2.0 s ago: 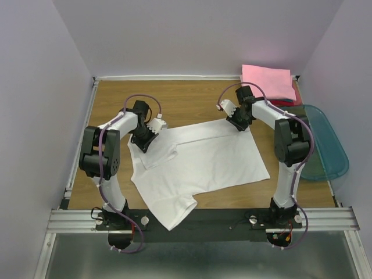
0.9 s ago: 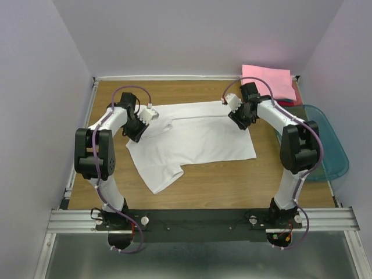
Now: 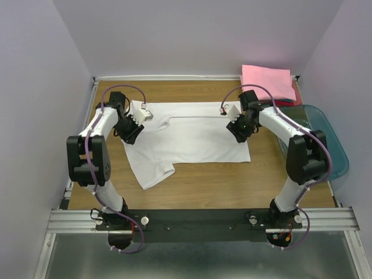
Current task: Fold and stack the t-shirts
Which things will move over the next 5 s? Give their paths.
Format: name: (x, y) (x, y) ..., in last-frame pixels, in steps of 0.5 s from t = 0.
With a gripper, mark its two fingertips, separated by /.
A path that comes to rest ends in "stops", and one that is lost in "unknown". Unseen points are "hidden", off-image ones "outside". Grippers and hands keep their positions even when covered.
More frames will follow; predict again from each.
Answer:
white t-shirt: (181, 137) (181, 137) (181, 137) (181, 137) (182, 136) (184, 132) (186, 129) (185, 128) stops
robot's left gripper: (130, 139)/(134, 144) (129, 157)/(131, 162) (129, 159)/(131, 165) (137, 167)/(138, 174) (137, 168)/(137, 168) (135, 164)/(135, 164) (131, 143)/(131, 143) (132, 135)/(132, 135) (134, 133)/(134, 133) (134, 128)/(134, 128) (135, 128)/(135, 128)
robot's right gripper: (238, 142)/(243, 136) (245, 167)/(248, 159) (245, 163)/(247, 158) (246, 160)/(246, 160) (246, 160)/(246, 160) (249, 156)/(249, 156) (251, 146)/(251, 146) (248, 136)/(248, 136) (244, 128)/(244, 128) (244, 127)/(244, 127) (243, 126)/(243, 126)

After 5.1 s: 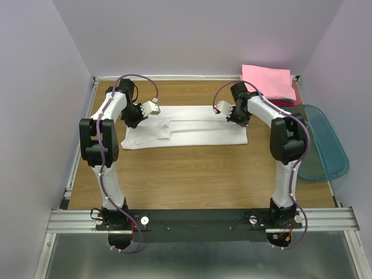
robot's left gripper: (135, 128)/(135, 128) (135, 127)/(135, 127) (134, 123)/(136, 126) (136, 142)/(138, 146) (138, 142)/(140, 145) (138, 139)/(138, 139) (137, 142)/(138, 143) (137, 141)/(137, 141) (136, 126)/(136, 126) (140, 114)/(140, 114) (140, 113)/(142, 114)
robot's right gripper: (243, 126)/(243, 126) (243, 126)/(243, 126) (243, 129)/(245, 124) (233, 132)/(237, 129) (234, 137)/(237, 134) (234, 137)/(238, 134) (234, 137)/(238, 134) (234, 137)/(238, 134) (235, 137)/(238, 134) (235, 141)/(239, 138) (236, 141)/(239, 139)

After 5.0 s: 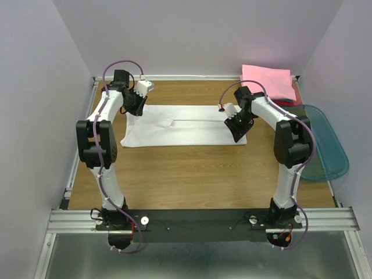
white t-shirt: (185, 126) (185, 125) (185, 125) (185, 125) (185, 125) (182, 132) (179, 133) (180, 135) (183, 136) stops
robot's left gripper: (140, 113)/(142, 114) (162, 121)/(163, 121) (158, 117)/(160, 118) (150, 121)/(150, 121) (141, 136)/(141, 136) (144, 97)/(145, 98) (151, 110)/(152, 110) (167, 114)/(168, 114) (167, 105)/(172, 108) (155, 137)/(158, 141) (160, 155)/(161, 159)
robot's right gripper: (236, 141)/(239, 139) (233, 136)/(236, 134) (232, 137)/(235, 135) (226, 110)/(229, 108) (226, 117)/(229, 115) (210, 161)/(212, 158) (208, 155)/(210, 152) (199, 168)/(201, 166) (203, 156)/(206, 154) (204, 137)/(207, 135) (203, 126)/(206, 124)

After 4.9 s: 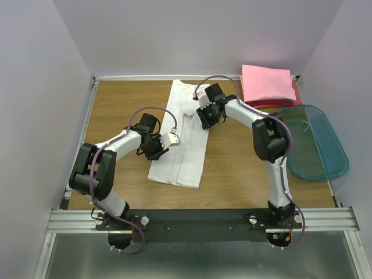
white t-shirt: (183, 135) (185, 129) (185, 129) (185, 129) (185, 129) (186, 129) (187, 131) (190, 133) (190, 127) (189, 121) (189, 117)
robot's left gripper: (157, 156)/(158, 159) (163, 152)/(164, 159) (158, 112)/(166, 133) (161, 161)/(158, 178) (165, 170)/(159, 182) (165, 176)/(162, 182) (165, 176)/(165, 176) (166, 174)/(166, 174) (169, 157)/(169, 157) (168, 136)/(168, 136) (168, 124)/(168, 124)
robot's right gripper: (204, 129)/(207, 126) (203, 121)/(207, 118) (203, 109)/(213, 92) (210, 184)/(207, 167) (207, 184)/(205, 173) (204, 179)/(203, 172) (201, 175)/(201, 174) (209, 182)/(209, 182) (210, 156)/(210, 156) (210, 138)/(210, 138) (208, 126)/(208, 126)

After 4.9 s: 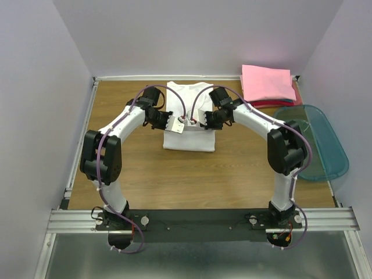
robot's left gripper: (169, 125)/(169, 125) (168, 120)/(168, 120) (166, 111)/(165, 118) (163, 112)/(165, 119) (181, 144)/(184, 147) (183, 145)/(186, 146) (176, 148)/(178, 149) (174, 151)/(174, 155) (160, 106)/(169, 121) (173, 146)/(172, 155) (173, 146)/(172, 152)
robot's right gripper: (208, 128)/(208, 128) (207, 122)/(207, 122) (205, 116)/(204, 108) (205, 118)/(208, 112) (196, 137)/(200, 138) (192, 142)/(197, 146) (200, 144)/(204, 150) (202, 140)/(206, 143) (206, 139)/(213, 135) (212, 154)/(215, 144) (215, 153)/(216, 146)

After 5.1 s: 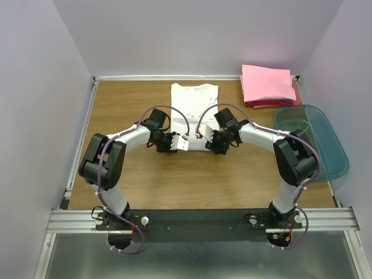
white t-shirt: (195, 117) (195, 124) (195, 130) (196, 140) (195, 146) (195, 153) (191, 163) (191, 163) (191, 163) (191, 162) (192, 160)
robot's left gripper: (173, 145)/(172, 152) (174, 146)/(174, 146) (173, 143)/(173, 143) (171, 163)/(171, 163) (172, 132)/(172, 132) (173, 144)/(173, 144) (172, 142)/(172, 148) (191, 140)/(190, 148) (193, 152)/(192, 158) (192, 154)/(192, 154) (195, 141)/(195, 141)
robot's right gripper: (215, 153)/(216, 145) (216, 148)/(216, 148) (217, 145)/(217, 145) (222, 157)/(222, 157) (219, 140)/(219, 140) (218, 146)/(218, 146) (214, 150)/(216, 144) (204, 131)/(204, 131) (193, 138)/(193, 138) (191, 148)/(192, 148) (192, 153)/(192, 153)

